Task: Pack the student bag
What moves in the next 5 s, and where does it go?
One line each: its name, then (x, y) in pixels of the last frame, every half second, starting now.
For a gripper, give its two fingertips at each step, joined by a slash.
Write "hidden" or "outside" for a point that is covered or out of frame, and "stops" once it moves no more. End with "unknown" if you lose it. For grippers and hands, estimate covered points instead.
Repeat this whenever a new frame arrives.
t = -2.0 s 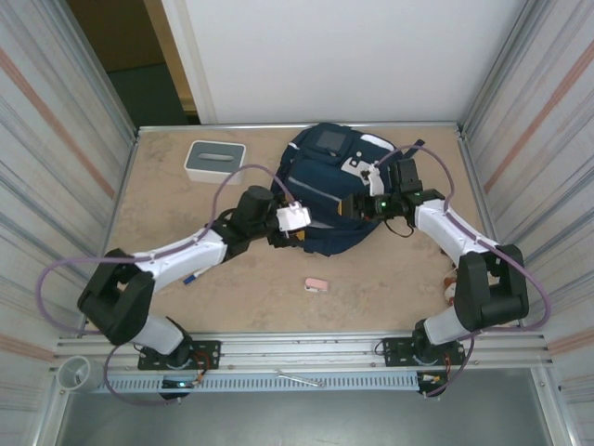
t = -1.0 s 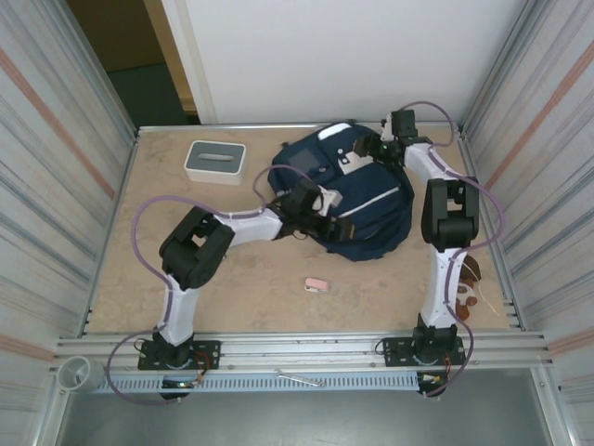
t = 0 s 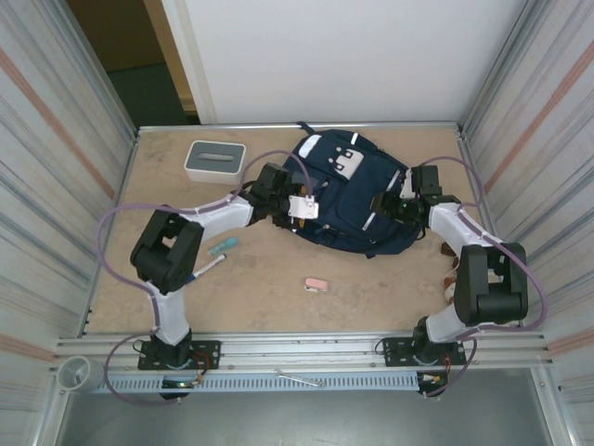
navy blue backpack: (351, 193) (342, 189) (336, 187) (334, 189) (334, 190) (334, 190) (334, 190) (334, 190) (334, 190) (334, 190) (329, 190)
robot's left gripper: (305, 195)/(303, 219) (308, 209)/(308, 217) (308, 213)/(308, 215) (305, 214)/(306, 216) (306, 215)/(306, 217) (305, 216)/(306, 218) (305, 217)/(305, 218) (305, 218)/(305, 219) (305, 218)/(305, 219) stops
robot's right gripper: (375, 207)/(391, 214) (363, 181)/(379, 186) (356, 193)/(375, 193) (328, 228)/(349, 221) (328, 218)/(343, 213) (337, 217)/(339, 217) (348, 220)/(349, 220) (354, 223)/(355, 224) (348, 227)/(357, 227) (358, 225)/(361, 224) (370, 222)/(370, 222)

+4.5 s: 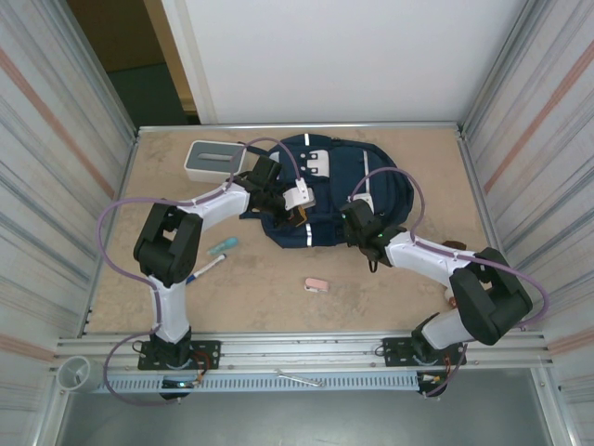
navy blue backpack: (334, 190) (329, 190) (324, 191) (321, 192) (316, 193) (311, 196) (309, 198) (309, 200) (308, 201) stops
robot's left gripper: (305, 218)/(305, 219) (301, 216)/(301, 218) (299, 205)/(301, 226) (337, 215)/(335, 230) (320, 219)/(319, 221) (323, 212)/(321, 237) (339, 231)/(338, 232) (321, 226)/(321, 228) (309, 217)/(312, 241) (331, 226)/(332, 229) (309, 223)/(309, 225)
robot's right gripper: (357, 225)/(361, 224) (369, 222)/(369, 222) (364, 230)/(364, 230) (355, 231)/(355, 231) (368, 229)/(368, 229) (355, 231)/(355, 231) (351, 234)/(351, 234) (364, 222)/(364, 222) (355, 223)/(355, 223) (348, 227)/(348, 227) (361, 223)/(361, 223)

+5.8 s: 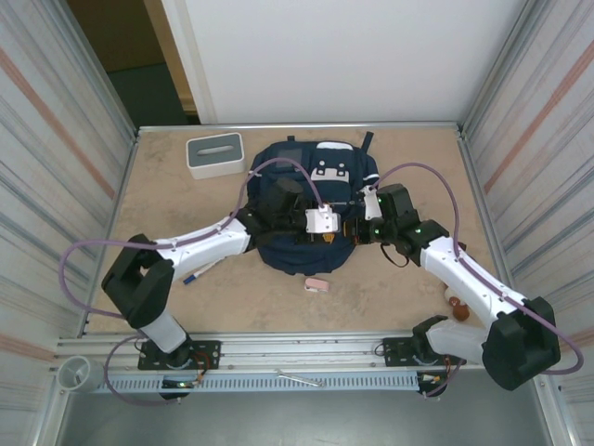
navy blue backpack: (311, 205) (311, 205) (311, 205) (311, 205) (325, 203) (333, 194) (332, 188) stops
robot's left gripper: (331, 214)/(332, 234) (322, 223)/(321, 224) (306, 222)/(306, 224) (305, 223)/(305, 224) (312, 226)/(312, 228) (302, 195)/(303, 200) (270, 178)/(290, 192) (278, 197)/(300, 209) (277, 204)/(299, 214) (287, 201)/(312, 213) (290, 201)/(303, 208)
robot's right gripper: (346, 227)/(346, 227) (353, 223)/(353, 223) (360, 208)/(360, 208) (381, 190)/(397, 201) (386, 198)/(386, 198) (389, 217)/(389, 217) (352, 219)/(367, 221) (326, 192)/(338, 195) (329, 192)/(329, 192) stops

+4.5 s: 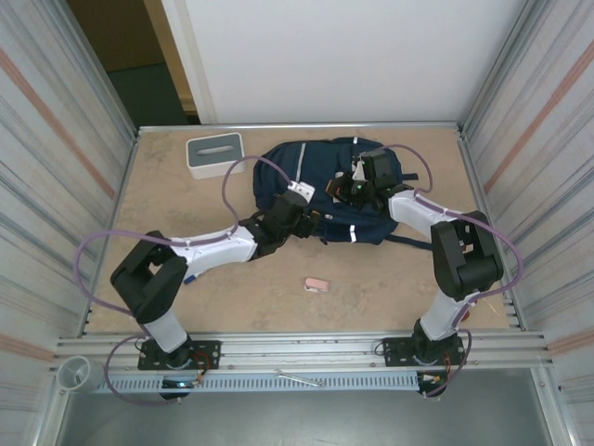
robot's left gripper: (287, 201)/(312, 213) (290, 201)/(303, 208) (300, 205)/(301, 205) (299, 208)/(300, 208) (290, 208)/(291, 208) (290, 218)/(293, 221) (298, 208)/(316, 219) (301, 211)/(304, 213) (300, 213)/(302, 214) (312, 224)/(313, 226) (300, 219)/(302, 220)
robot's right gripper: (327, 189)/(327, 189) (328, 189)/(328, 189) (330, 192)/(330, 192) (338, 193)/(338, 193) (339, 194)/(339, 194) (344, 189)/(344, 189) (342, 189)/(342, 189) (342, 190)/(342, 190) (341, 191)/(341, 191) stops

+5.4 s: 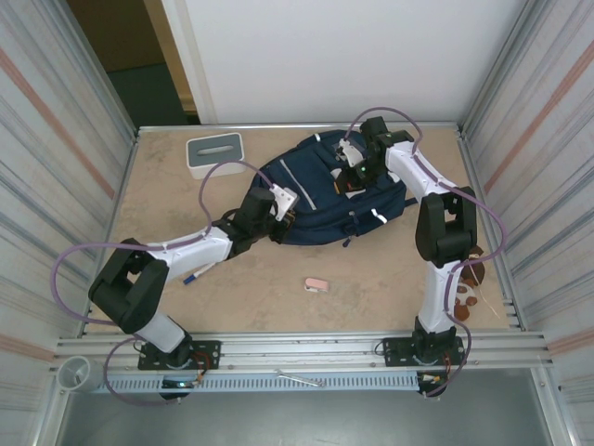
robot's left gripper: (289, 217)/(290, 217) (297, 223)/(297, 223) (311, 232)/(311, 232) (302, 229)/(303, 230) (316, 228)/(316, 228) (336, 232)/(336, 232) (328, 234)/(328, 234) (307, 225)/(307, 226) (332, 231)/(332, 232) (318, 233)/(318, 234) (319, 230)/(319, 230)
robot's right gripper: (338, 190)/(339, 190) (339, 191)/(355, 192) (348, 234)/(366, 244) (360, 230)/(362, 231) (374, 210)/(376, 211) (369, 218)/(384, 230) (363, 230)/(363, 230) (379, 216)/(379, 216) (379, 224)/(394, 236) (383, 228)/(383, 228) (394, 209)/(396, 210)

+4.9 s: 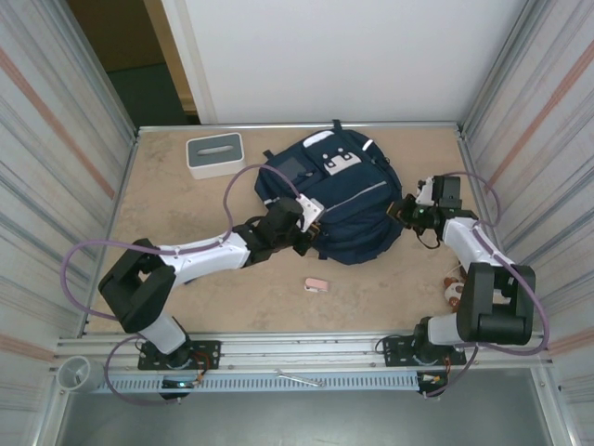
navy blue backpack: (333, 195) (333, 197) (333, 197) (334, 195) (330, 193) (322, 194) (319, 191) (316, 191) (314, 194) (311, 197) (310, 199)
robot's left gripper: (314, 229)/(315, 229) (328, 230)/(328, 231) (327, 232)/(328, 232) (316, 229)/(317, 229) (290, 212)/(305, 223) (316, 205)/(333, 228) (332, 207)/(340, 222) (318, 197)/(319, 199) (302, 187)/(302, 188) (282, 181)/(293, 194) (308, 259)/(316, 287)
robot's right gripper: (390, 211)/(391, 211) (383, 228)/(399, 240) (369, 247)/(379, 254) (393, 234)/(395, 235) (365, 240)/(373, 244) (378, 222)/(394, 230) (369, 233)/(382, 239) (341, 236)/(360, 233) (330, 198)/(350, 183) (321, 185)/(323, 184) (327, 182)/(328, 181)

